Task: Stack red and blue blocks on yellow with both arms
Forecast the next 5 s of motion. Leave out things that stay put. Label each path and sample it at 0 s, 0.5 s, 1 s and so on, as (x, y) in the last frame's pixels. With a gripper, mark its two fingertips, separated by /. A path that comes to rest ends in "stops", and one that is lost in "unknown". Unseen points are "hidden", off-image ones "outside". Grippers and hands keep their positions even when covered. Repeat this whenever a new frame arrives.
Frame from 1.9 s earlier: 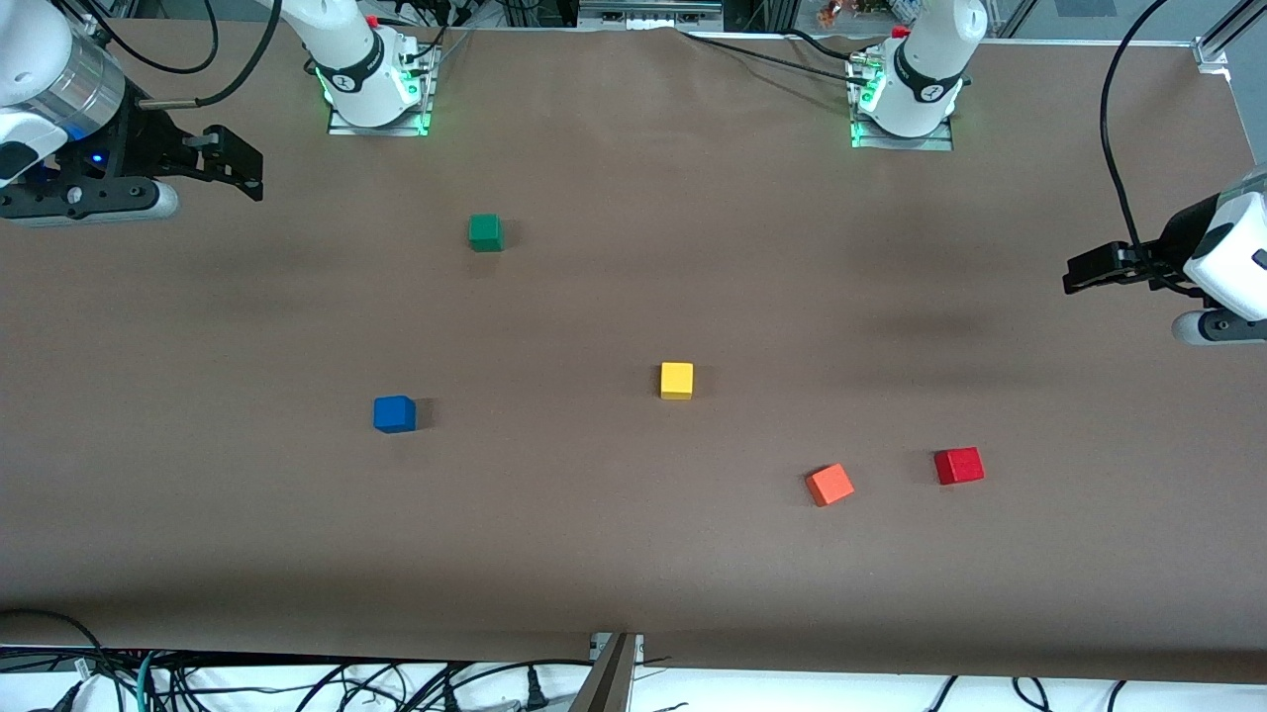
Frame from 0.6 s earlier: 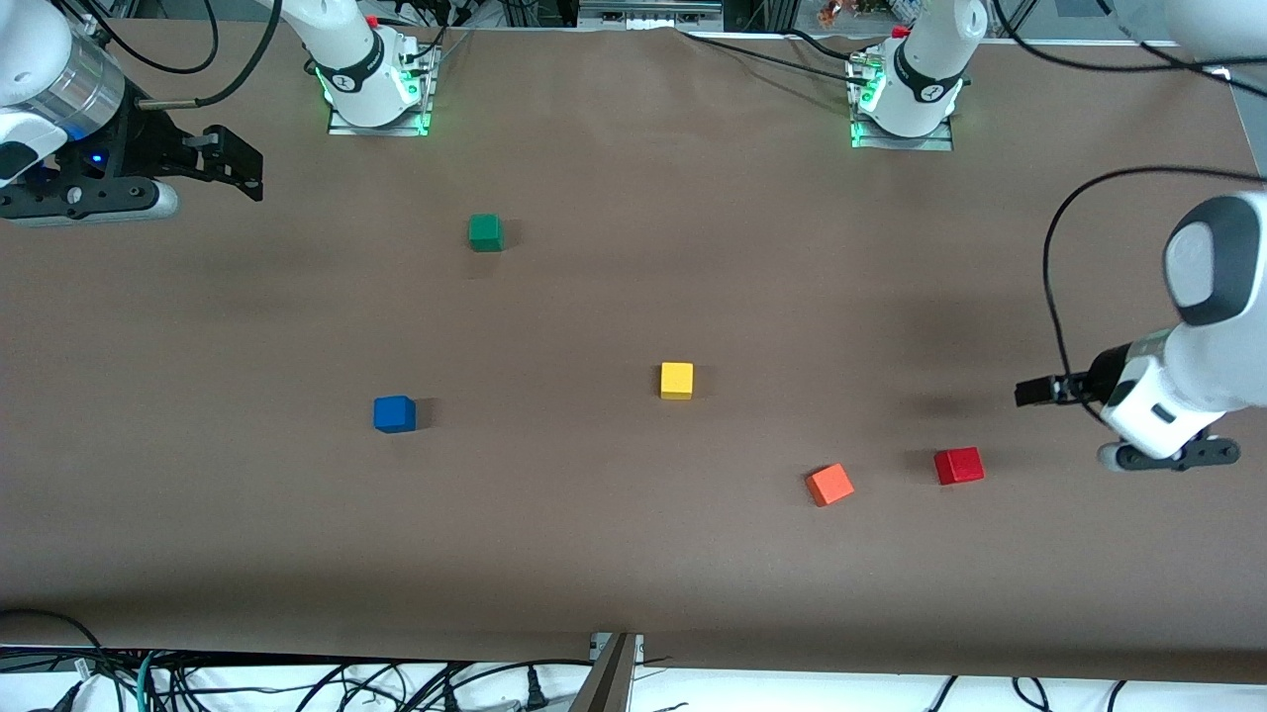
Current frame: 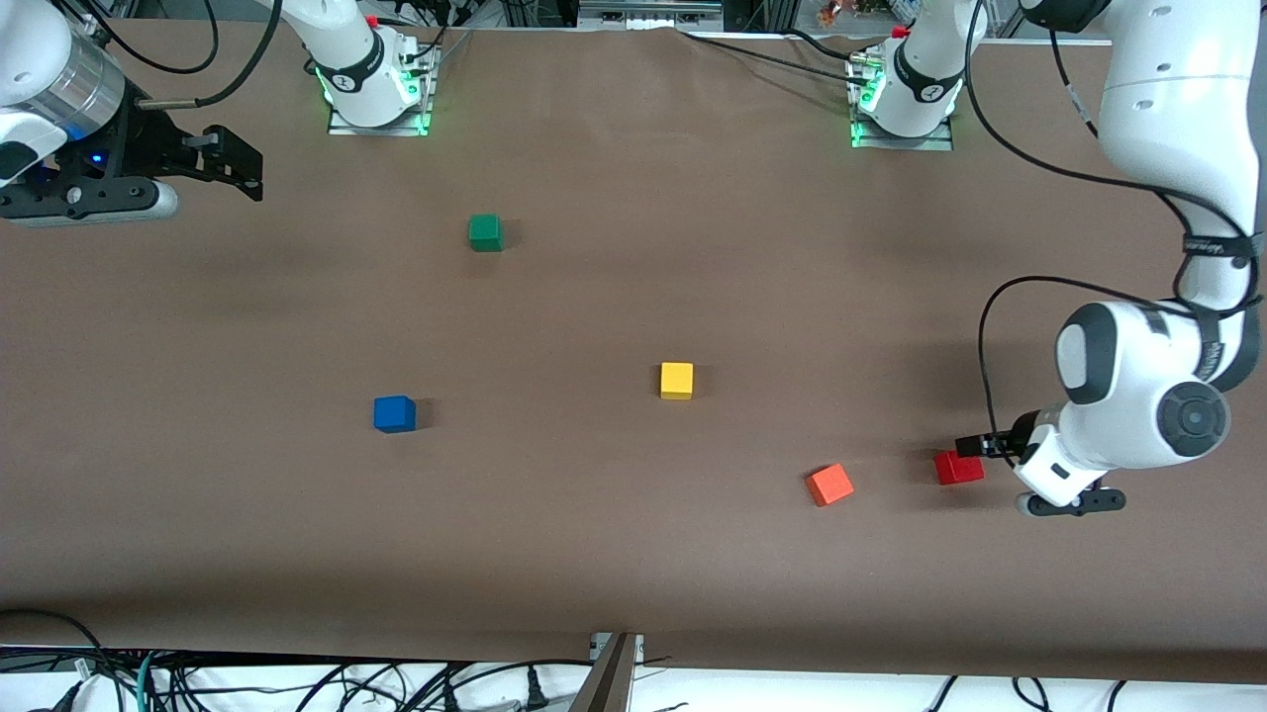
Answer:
red block: (958, 465) (958, 465) (958, 465) (934, 470) (862, 464) (763, 430) (709, 399) (681, 376) (679, 372) hidden (679, 372)
blue block: (394, 413) (394, 413) (394, 413) (394, 413) (394, 413) (394, 413) (394, 413) (394, 413) (393, 413) (398, 411) (453, 395)
robot's left gripper: (961, 450)/(1017, 446) (944, 462)/(996, 458) (942, 466)/(983, 463) (940, 470)/(971, 468) (845, 463)/(878, 461) (754, 431)/(787, 427) (696, 397)/(729, 397) (665, 370)/(697, 373) (662, 368)/(695, 371) (695, 397)/(755, 395) (949, 425)/(1025, 413)
robot's right gripper: (173, 200)/(257, 195) (173, 200)/(256, 195) (171, 200)/(255, 196) (176, 221)/(258, 217) (193, 255)/(273, 251) (246, 329)/(314, 325) (316, 408)/(375, 402) (353, 425)/(404, 420) (361, 424)/(404, 420) (371, 423)/(401, 420) (422, 406)/(454, 405)

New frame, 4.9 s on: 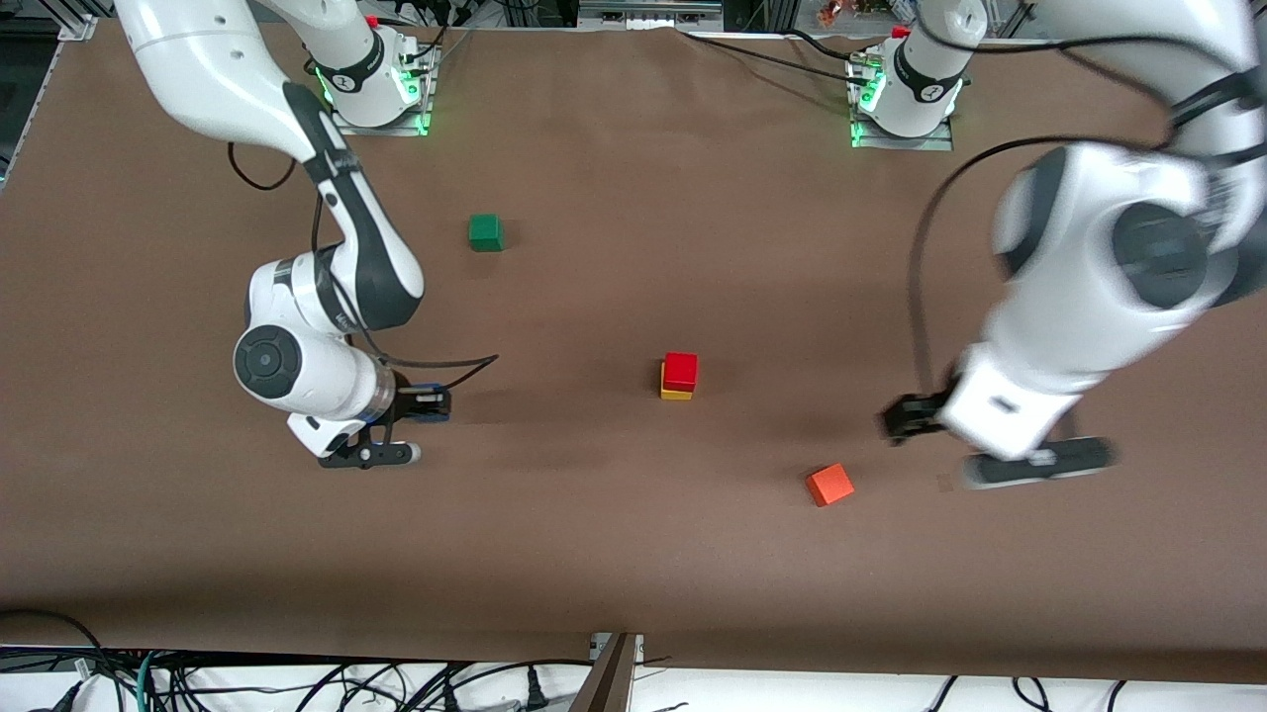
blue block: (428, 403) (561, 357) (657, 331) (677, 343) (677, 355) stops
robot's left gripper: (896, 435)/(970, 425) (1060, 391)/(1137, 372) (1113, 360)/(1191, 344) (1098, 316)/(1176, 301) (1083, 301)/(1159, 290) stops
robot's right gripper: (408, 412)/(440, 410) (531, 364)/(565, 366) (649, 328)/(683, 331) (658, 342)/(692, 345) (659, 360)/(692, 364) (661, 362)/(694, 365) (661, 362)/(695, 364) (658, 363)/(693, 366) (649, 361)/(703, 365) (620, 359)/(682, 367) (453, 353)/(521, 359)

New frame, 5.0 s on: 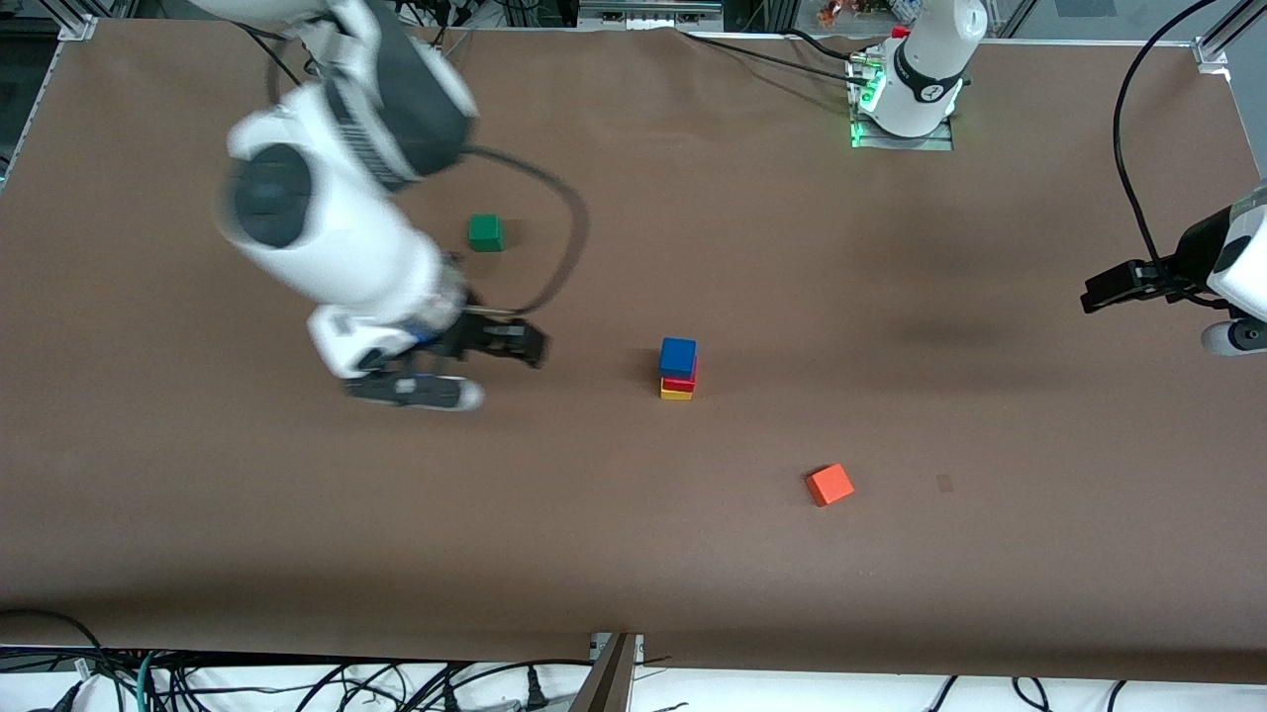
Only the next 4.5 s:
robot's left gripper: (1086, 304)/(1162, 294) (1097, 304)/(1174, 295) (1102, 304)/(1178, 295) (1102, 304)/(1179, 295) (1107, 305)/(1183, 297) stops
robot's right gripper: (465, 354)/(533, 361) (272, 261)/(342, 260) (185, 210)/(260, 213) (172, 216)/(250, 214) (168, 218)/(249, 209) stops

